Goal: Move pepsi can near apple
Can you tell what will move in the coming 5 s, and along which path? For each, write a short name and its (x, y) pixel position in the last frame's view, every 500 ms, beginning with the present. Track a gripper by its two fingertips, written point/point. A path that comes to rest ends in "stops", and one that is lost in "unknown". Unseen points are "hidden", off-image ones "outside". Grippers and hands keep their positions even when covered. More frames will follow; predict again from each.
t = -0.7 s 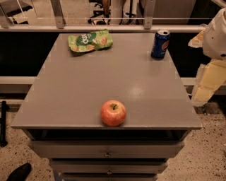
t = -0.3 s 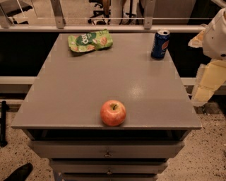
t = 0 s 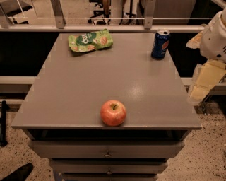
white robot gripper with yellow fingers: (192, 102)/(188, 45) (178, 92)/(181, 44) (169, 84)/(177, 42) (164, 77)/(176, 39) (160, 70)/(177, 36) (157, 65)/(175, 36) (155, 60)/(172, 36) (154, 54)/(170, 37) (156, 49)/(168, 37) (158, 46)/(167, 38) (160, 45)/(169, 37)

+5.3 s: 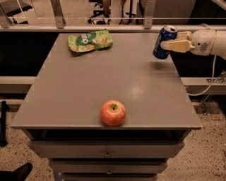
blue pepsi can: (165, 42) (161, 46) (156, 50) (144, 66) (140, 75) (141, 80) (140, 87) (138, 93) (135, 97) stops
white robot gripper with yellow fingers: (162, 45)/(170, 37) (158, 49)/(166, 40) (154, 54)/(162, 43) (141, 70)/(149, 58) (137, 80)/(145, 66) (138, 85)/(146, 71) (137, 93)/(145, 77) (135, 100)/(143, 83) (133, 104)/(141, 86) (136, 110)/(137, 79) (147, 116)/(144, 70)

